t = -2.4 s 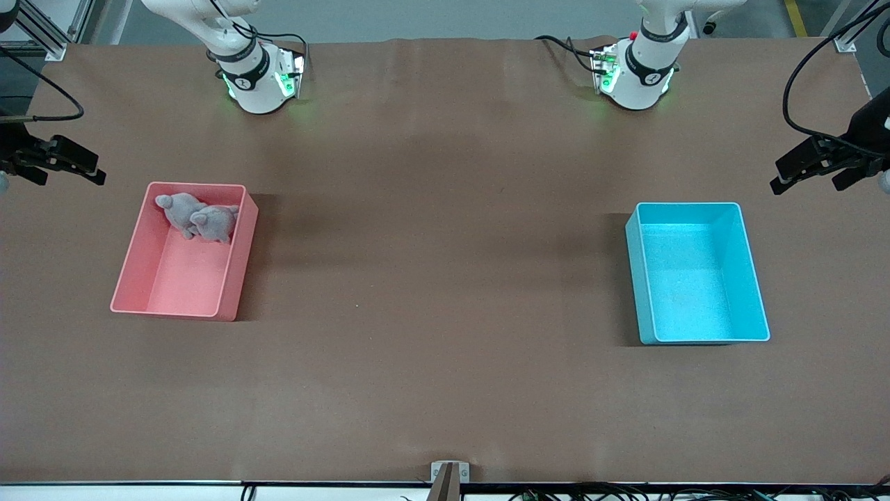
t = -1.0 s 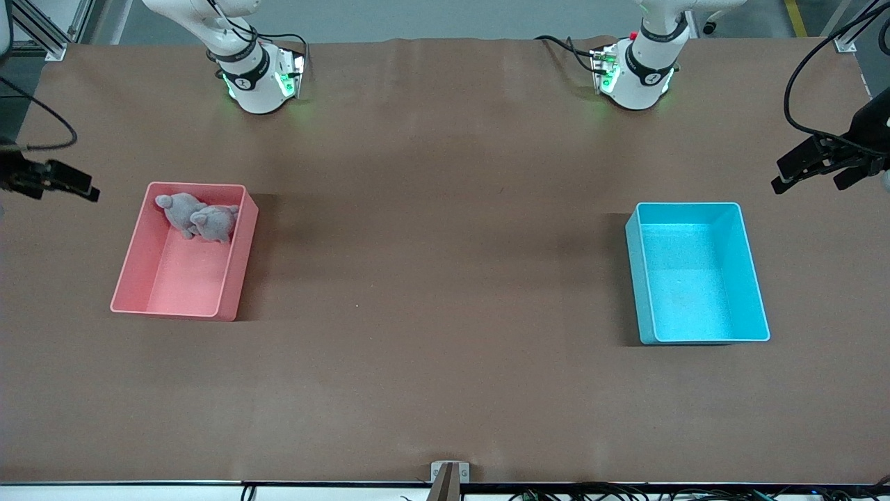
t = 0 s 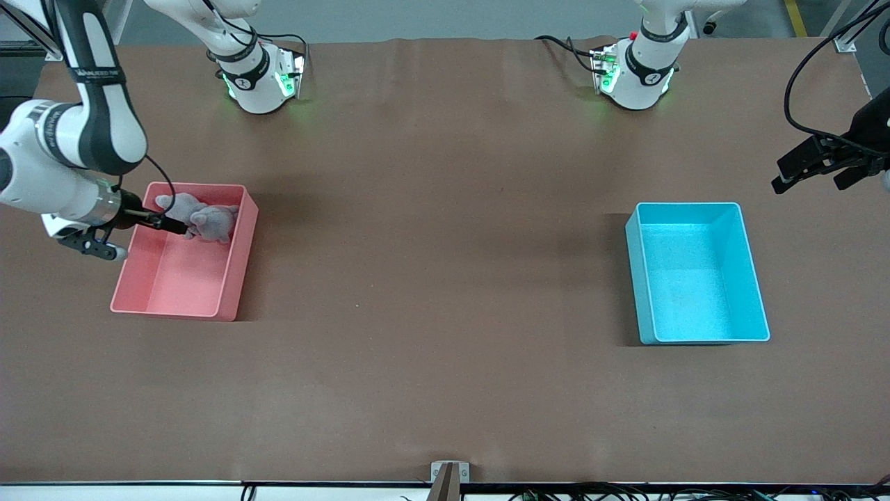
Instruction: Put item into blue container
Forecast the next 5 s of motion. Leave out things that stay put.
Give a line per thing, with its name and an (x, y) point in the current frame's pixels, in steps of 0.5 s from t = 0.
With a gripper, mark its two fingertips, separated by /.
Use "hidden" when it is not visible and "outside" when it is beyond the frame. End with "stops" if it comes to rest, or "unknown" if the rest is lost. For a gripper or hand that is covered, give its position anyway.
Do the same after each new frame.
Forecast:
gray plush toy: (214, 223) (214, 223) (214, 223) (214, 223) (214, 222) (213, 222) (206, 218) (201, 210) (246, 203) (350, 230) (414, 253)
robot's right gripper: (149, 219)/(182, 229) (174, 212)/(200, 221) (183, 213)/(205, 221) (187, 213)/(208, 221) (195, 215)/(204, 218) (198, 216)/(200, 217) (190, 214)/(193, 215) (159, 201)/(162, 203) (225, 194)/(228, 195) (341, 216)/(343, 218) (409, 235)/(411, 237)

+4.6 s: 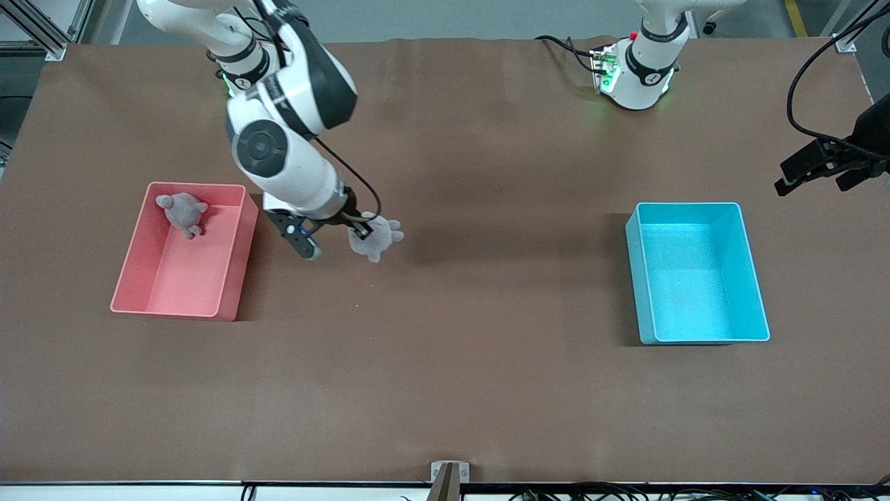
gray plush toy: (374, 237) (426, 257) (448, 269) stops
robot's left gripper: (779, 192)/(836, 187) (765, 203)/(819, 197) (734, 207)/(785, 204) (699, 207)/(747, 206) (620, 218)/(666, 214) (507, 223)/(548, 211) (465, 237)/(493, 210) (464, 259)/(473, 225) (456, 273)/(456, 239) (448, 281)/(446, 247) (444, 283)/(442, 249)
robot's right gripper: (360, 222)/(362, 225) (417, 240)/(419, 243) (440, 254)/(441, 257) (431, 252)/(446, 274) (342, 252)/(374, 278) (237, 230)/(275, 246) (153, 203)/(189, 215) (126, 197)/(158, 206) (144, 200)/(175, 207) (154, 201)/(180, 207) (160, 202)/(180, 206)

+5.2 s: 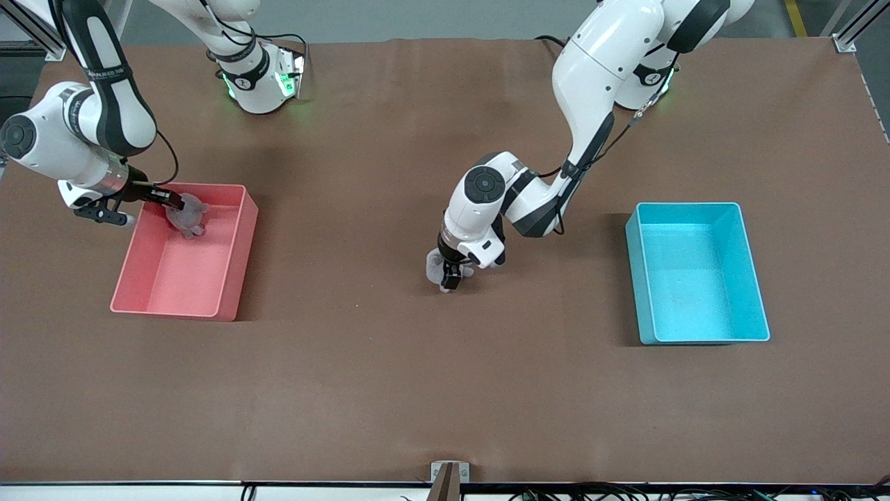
gray plush toy: (448, 269) (443, 269) (439, 274) (487, 254) (560, 221) (665, 223) (689, 251) (697, 269) (695, 273) (693, 277) (691, 281)
gray plush toy: (185, 212) (186, 213) (186, 214) (196, 214) (227, 216) (337, 244) (401, 256) (437, 266) (450, 266) stops
robot's left gripper: (445, 283)/(444, 250) (442, 279)/(442, 257) (439, 276)/(438, 268) (457, 266)/(460, 259) (553, 231)/(562, 226) (661, 224)/(671, 222) (689, 256)/(699, 256) (697, 271)/(706, 271) (691, 270)/(701, 271) (684, 274)/(720, 277) (672, 264)/(715, 270)
robot's right gripper: (163, 202)/(180, 205) (169, 202)/(179, 204) (173, 203)/(175, 203) (160, 202)/(163, 203) (213, 203)/(216, 204) (330, 229)/(332, 232) (409, 241)/(411, 244) (443, 257)/(445, 259) (450, 252)/(452, 255) (455, 247)/(457, 249) (437, 248)/(452, 268)

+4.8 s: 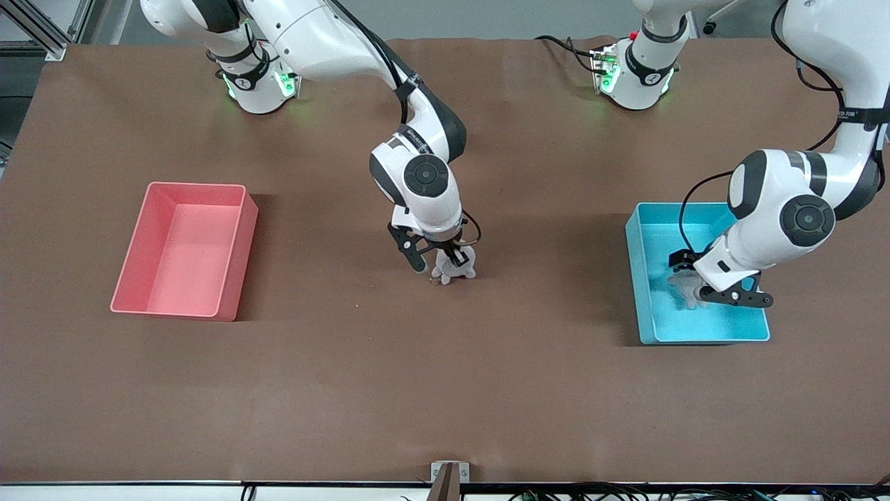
robot's left gripper: (677, 269)/(719, 273) (642, 256)/(686, 262) (545, 234)/(587, 239) (476, 225)/(515, 227) (455, 224)/(492, 225) (443, 241)/(480, 241) (438, 253)/(474, 254) (437, 258)/(473, 258) (441, 260)/(471, 260) (447, 261)/(462, 260) (461, 262)/(471, 261)
robot's right gripper: (446, 247)/(455, 260) (400, 255)/(428, 281) (291, 264)/(330, 284) (163, 258)/(211, 266) (71, 241)/(120, 246) (48, 234)/(99, 240) (57, 235)/(108, 240) (61, 222)/(111, 226) (60, 194)/(112, 197) (39, 178)/(92, 181) (36, 170)/(90, 174)

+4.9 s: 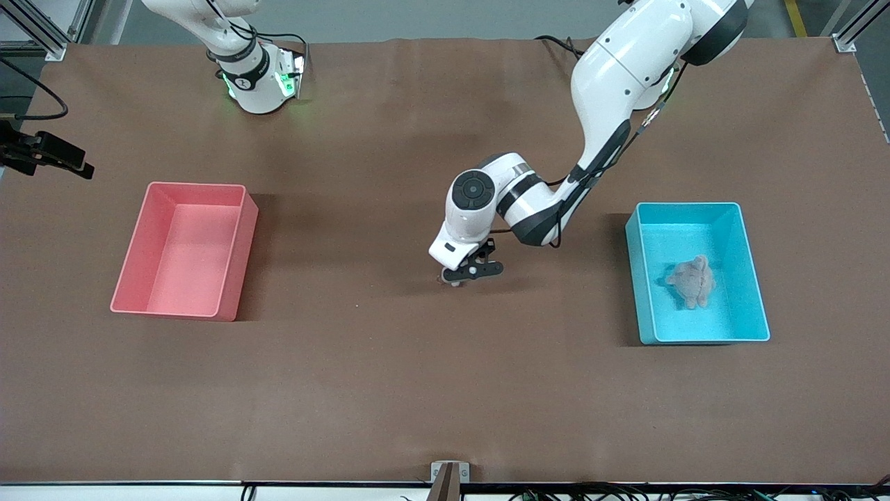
gray plush toy: (459, 262) (507, 262) (601, 270) (653, 270) (678, 274) (671, 281) stops
robot's left gripper: (457, 262)/(467, 260) (502, 263)/(513, 260) (602, 267)/(613, 265) (683, 265)/(694, 264) (677, 276)/(687, 276) (670, 282)/(683, 283) (679, 279)/(719, 278) (726, 258)/(771, 254) (775, 215)/(826, 209) (814, 198)/(873, 192) (804, 197)/(865, 191)

